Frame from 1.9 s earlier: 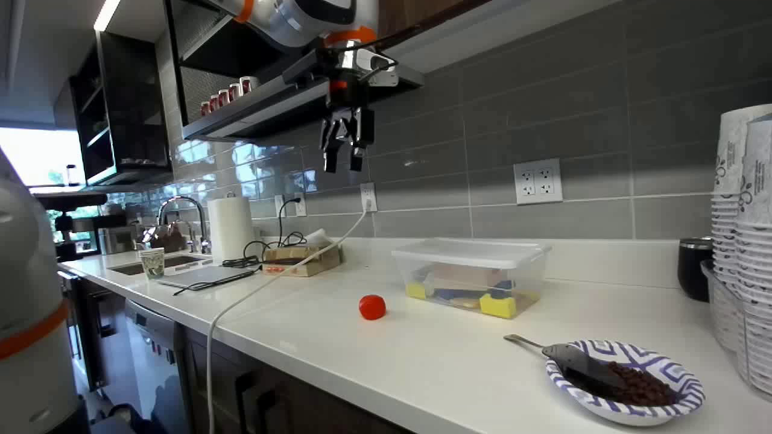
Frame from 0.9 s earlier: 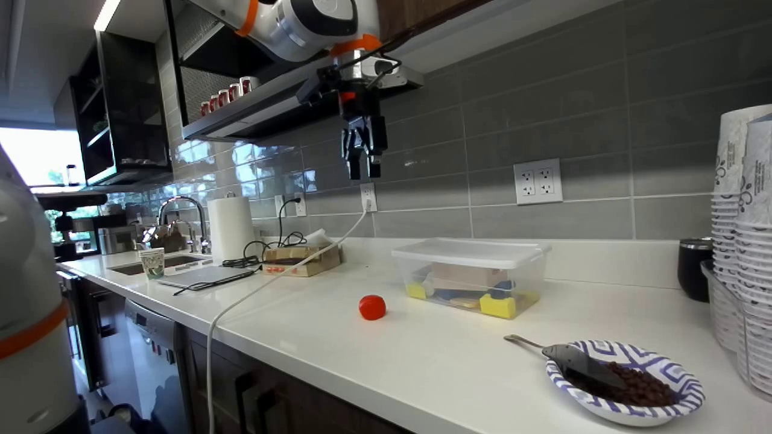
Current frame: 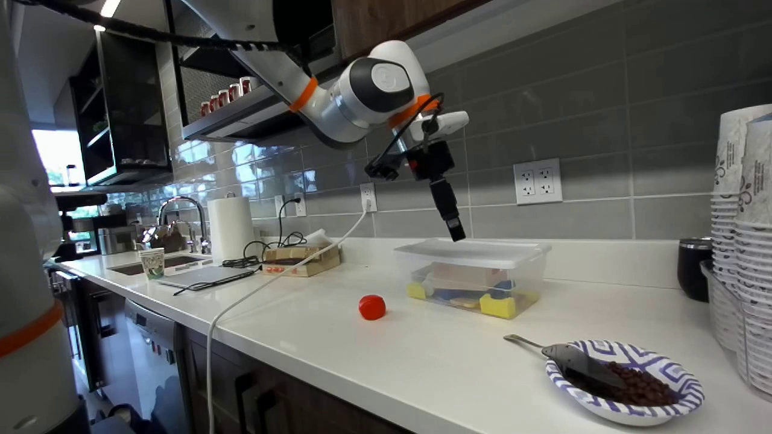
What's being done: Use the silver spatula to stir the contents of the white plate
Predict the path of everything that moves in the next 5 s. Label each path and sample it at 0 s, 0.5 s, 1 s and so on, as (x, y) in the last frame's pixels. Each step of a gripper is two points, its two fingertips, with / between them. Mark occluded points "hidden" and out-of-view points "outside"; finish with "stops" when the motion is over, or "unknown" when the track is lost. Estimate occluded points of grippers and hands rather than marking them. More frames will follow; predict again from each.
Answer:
silver spatula: (571, 360) (571, 360) (571, 360) (571, 360) (571, 360) (571, 360) (570, 360) (569, 359) (568, 358) (566, 338) (577, 312)
gripper: (461, 239)/(458, 232) (477, 280)/(491, 267) (499, 314)/(531, 298) (479, 345)/(528, 336) (476, 331)/(524, 324) (487, 342)/(535, 335) (501, 346)/(549, 338) (518, 350)/(539, 347) (524, 347)/(530, 346) (522, 325)/(528, 324) (530, 299)/(536, 298)

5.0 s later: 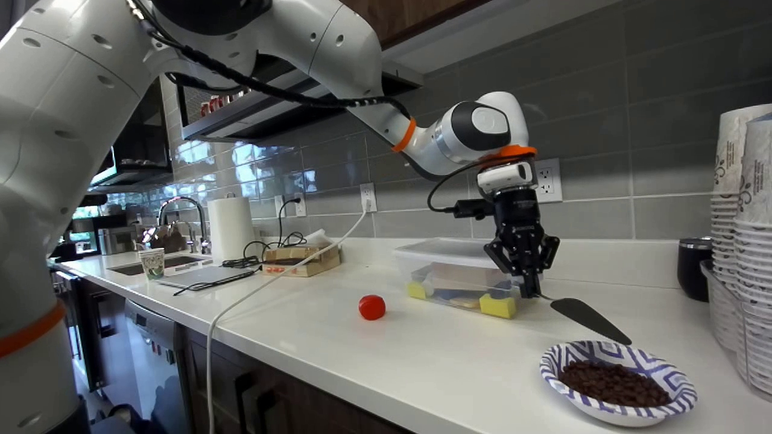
silver spatula: (577, 312) (631, 308) (624, 289) (591, 284) (543, 290) (530, 293) (539, 301) (542, 307) (552, 312) (570, 314) (569, 317)
gripper: (530, 299)/(536, 298) (566, 281)/(573, 281) (564, 259)/(570, 259) (537, 250)/(542, 250) (490, 254)/(494, 255) (492, 253)/(496, 254) (501, 262)/(506, 262) (502, 267)/(506, 267) (510, 270)/(515, 271) (524, 273)/(529, 274) (527, 274)/(533, 275)

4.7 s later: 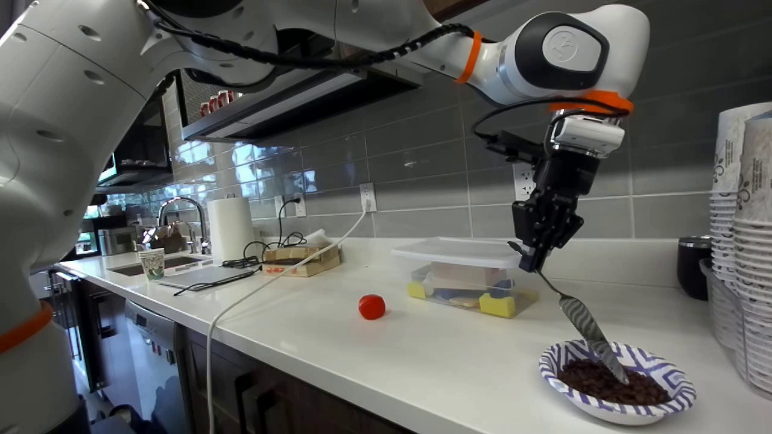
silver spatula: (575, 315) (565, 319) (555, 323) (549, 320) (560, 311) (569, 307) (577, 310) (583, 322) (580, 333) (573, 338) (559, 331)
white plate with blue pattern: (618, 381) (618, 381) (618, 381) (618, 381) (617, 379) (619, 376) (621, 374) (624, 374) (632, 378) (636, 383) (629, 382)
pile of dark brown beans: (613, 382) (613, 382) (613, 382) (613, 382) (612, 380) (614, 376) (617, 373) (620, 375) (627, 379) (631, 384) (625, 382)
gripper: (527, 273)/(533, 273) (526, 278)/(532, 279) (514, 282)/(519, 283) (511, 278)/(516, 278) (520, 276)/(525, 276) (532, 275)/(536, 274) (535, 280)/(538, 280) (538, 293)/(542, 292) (529, 303)/(533, 303) (525, 307)/(528, 307) (507, 296)/(510, 296)

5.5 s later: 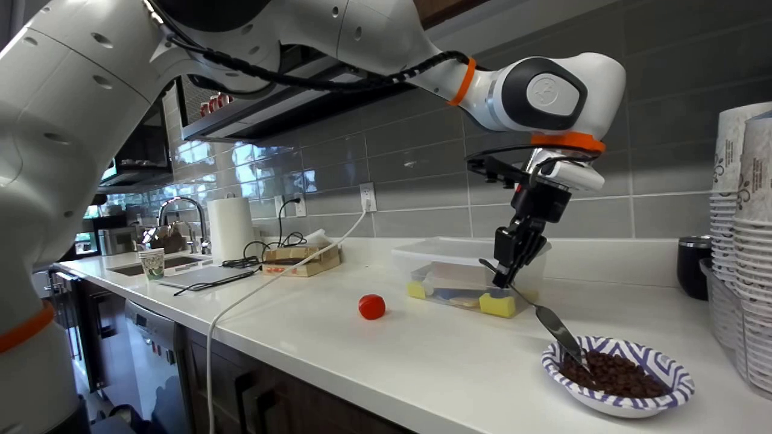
silver spatula: (544, 318) (546, 308) (545, 304) (562, 307) (570, 312) (556, 314) (544, 313) (547, 309) (557, 309) (559, 311) (555, 315)
white plate with blue pattern: (618, 376) (604, 363) (602, 358) (602, 358) (604, 358) stops
pile of dark brown beans: (613, 375) (599, 360) (598, 356) (599, 356) (602, 357) stops
gripper: (500, 288)/(503, 288) (505, 283)/(508, 283) (505, 280)/(508, 279) (520, 281)/(523, 280) (530, 287)/(532, 286) (511, 287)/(514, 286) (502, 283)/(505, 283) (502, 280)/(506, 279) (519, 282)/(523, 280) (520, 288)/(523, 287) (529, 294)/(532, 293)

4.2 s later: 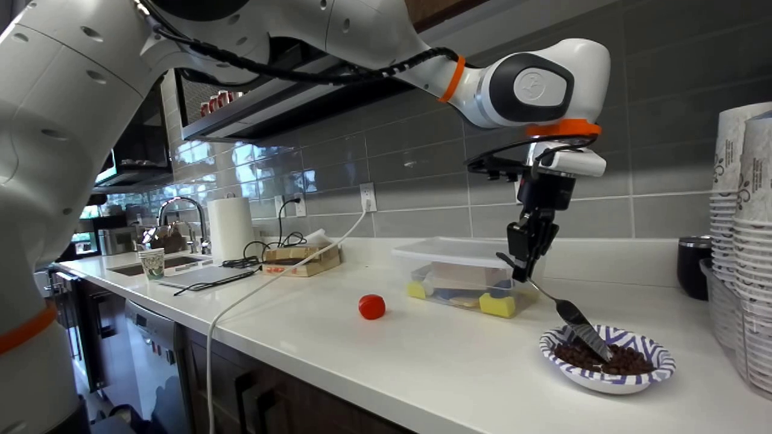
silver spatula: (562, 309) (558, 313) (553, 317) (548, 321) (544, 322) (553, 328) (558, 336) (555, 338) (557, 343) stops
gripper: (520, 283)/(523, 282) (524, 290)/(527, 290) (525, 297)/(527, 295) (500, 305)/(502, 303) (495, 303)/(497, 302) (505, 313)/(507, 312) (510, 319)/(512, 318) (508, 327)/(510, 326) (511, 329)/(514, 326) (513, 331)/(522, 324) (510, 328)/(527, 317)

